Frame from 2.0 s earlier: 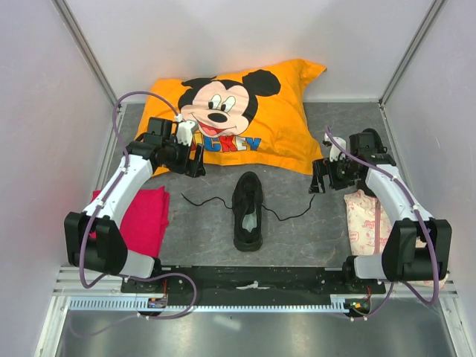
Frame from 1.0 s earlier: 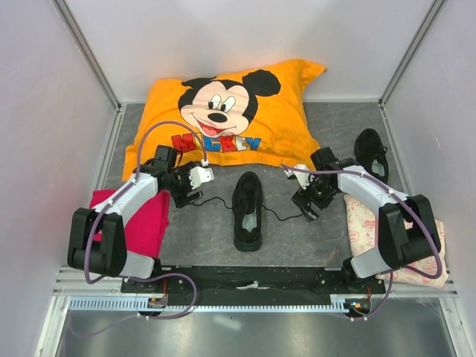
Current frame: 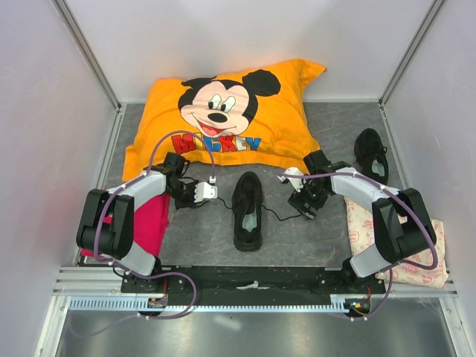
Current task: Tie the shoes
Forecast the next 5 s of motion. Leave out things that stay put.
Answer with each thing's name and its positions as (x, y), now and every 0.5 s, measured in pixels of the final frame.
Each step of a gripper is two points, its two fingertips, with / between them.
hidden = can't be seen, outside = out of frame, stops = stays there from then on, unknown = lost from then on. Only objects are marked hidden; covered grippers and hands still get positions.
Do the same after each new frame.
black shoelace: (249, 207) (251, 208) (251, 208) (249, 206) (246, 195) (238, 192) (220, 205) (222, 212) (228, 198) (230, 196) (231, 195)
robot's left gripper: (196, 206)/(195, 207) (198, 207)/(198, 207) (199, 205)/(199, 205) (201, 200)/(201, 200) (200, 185)/(200, 185) (199, 201)/(199, 201) (194, 221)/(194, 221) (194, 227)/(194, 227) (218, 167)/(218, 167) (224, 159)/(224, 159) (222, 163)/(222, 163)
robot's right gripper: (305, 218)/(315, 202) (309, 213)/(309, 213) (305, 213)/(310, 199) (302, 221)/(303, 210) (302, 182)/(302, 182) (253, 154)/(253, 154) (210, 189)/(210, 189) (203, 197)/(204, 178) (242, 158)/(250, 139) (247, 189)/(249, 175) (229, 213)/(227, 202)

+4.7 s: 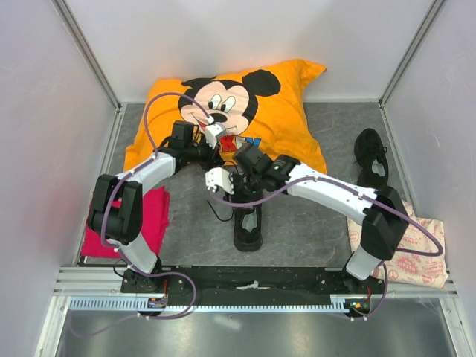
robot's left gripper: (224, 162)/(224, 162) (222, 165)/(222, 165) (222, 169)/(222, 169) (224, 167)/(224, 167) (225, 168)/(225, 168) (222, 168)/(222, 168) (204, 202)/(204, 202) (192, 224)/(193, 231) (222, 197)/(222, 214) (247, 192)/(248, 203) (249, 190)/(250, 198)
robot's right gripper: (234, 206)/(233, 194) (224, 215)/(220, 205) (227, 226)/(220, 216) (227, 224)/(222, 217) (224, 221)/(224, 221) (219, 206)/(219, 206) (254, 195)/(254, 195) (260, 201)/(260, 201) (250, 201)/(250, 201) (248, 196)/(248, 196) (249, 197)/(249, 197)

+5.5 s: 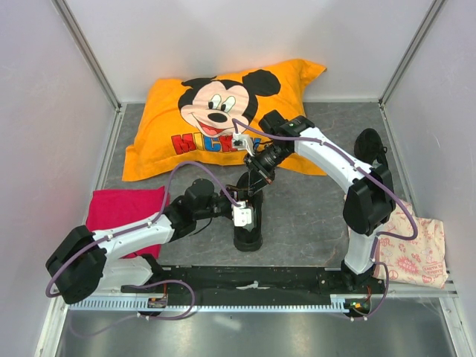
robot's left gripper: (251, 190)/(252, 204) (249, 187)/(251, 204) (252, 184)/(254, 201) (253, 183)/(256, 203) (251, 183)/(254, 203) (249, 181)/(253, 201) (251, 177)/(257, 196) (247, 180)/(256, 196) (248, 188)/(249, 190) (249, 198)/(249, 198) (250, 200)/(250, 200)
robot's right gripper: (249, 194)/(249, 194) (249, 193)/(249, 193) (250, 194)/(250, 194) (250, 193)/(250, 193) (250, 192)/(250, 192) (248, 188)/(248, 188) (249, 185)/(249, 185) (245, 182)/(245, 182) (246, 186)/(246, 186) (251, 183)/(254, 180) (255, 192)/(258, 187)

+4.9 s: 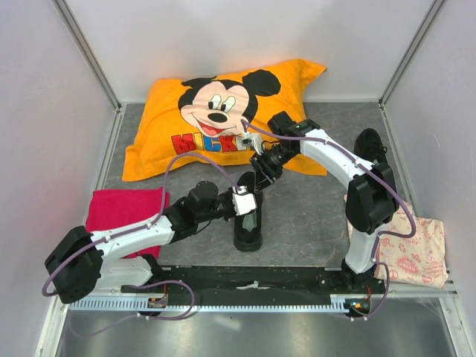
robot's left gripper: (250, 200)/(250, 200) (250, 201)/(250, 201) (250, 201)/(250, 201) (251, 200)/(251, 200) (249, 199)/(249, 199) (254, 197)/(254, 197) (256, 198)/(256, 198) (256, 197)/(256, 197) (256, 197)/(256, 197) (257, 196)/(257, 196) (252, 190)/(255, 198)
robot's right gripper: (255, 191)/(258, 187) (258, 195)/(258, 194) (257, 192)/(257, 192) (256, 191)/(256, 191) (255, 191)/(255, 191) (255, 193)/(255, 193) (257, 191)/(258, 190) (262, 184)/(265, 182) (258, 188)/(261, 186) stops

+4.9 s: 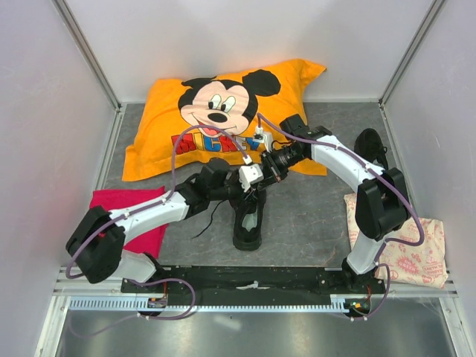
black shoelace: (235, 202) (235, 202) (236, 201) (237, 202) (238, 201) (239, 199) (245, 194) (256, 190) (260, 194) (262, 193) (259, 198)
robot's left gripper: (254, 193)/(257, 198) (226, 182)/(231, 196) (232, 192)/(233, 204) (219, 199)/(219, 199) (208, 206)/(208, 206) (206, 210)/(206, 210) (248, 209)/(248, 209) (276, 198)/(276, 198) (281, 200)/(281, 200) (285, 183)/(286, 184) (259, 191)/(264, 211)
robot's right gripper: (259, 188)/(259, 188) (264, 190)/(264, 190) (265, 189)/(265, 189) (274, 186)/(274, 186) (291, 180)/(291, 180) (291, 166)/(291, 166) (265, 162)/(265, 162) (254, 163)/(254, 163) (249, 164)/(249, 164) (245, 166)/(245, 166) (238, 168)/(238, 168)

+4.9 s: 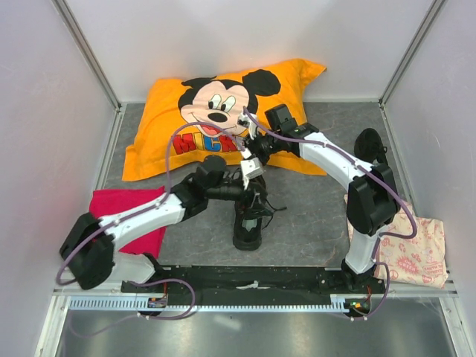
black shoelace: (260, 197) (251, 206) (249, 209) (248, 209) (248, 209) (247, 208) (246, 208) (246, 206) (253, 199) (255, 200) (257, 200)
robot's left gripper: (268, 194)/(273, 211) (200, 162)/(213, 180) (207, 182)/(212, 202) (229, 199)/(228, 213) (235, 199)/(234, 209) (234, 205)/(234, 205) (234, 204)/(234, 204) (234, 203)/(234, 203) (213, 186)/(213, 186) (199, 191)/(199, 191) (195, 196)/(195, 196)
robot's right gripper: (241, 168)/(241, 168) (216, 188)/(218, 182) (261, 174)/(270, 158) (269, 205)/(275, 194) (267, 208)/(273, 197) (268, 212)/(276, 203) (266, 212)/(271, 208) (266, 211)/(266, 211) (296, 197)/(296, 197) (317, 200)/(317, 200) (324, 198)/(324, 198)

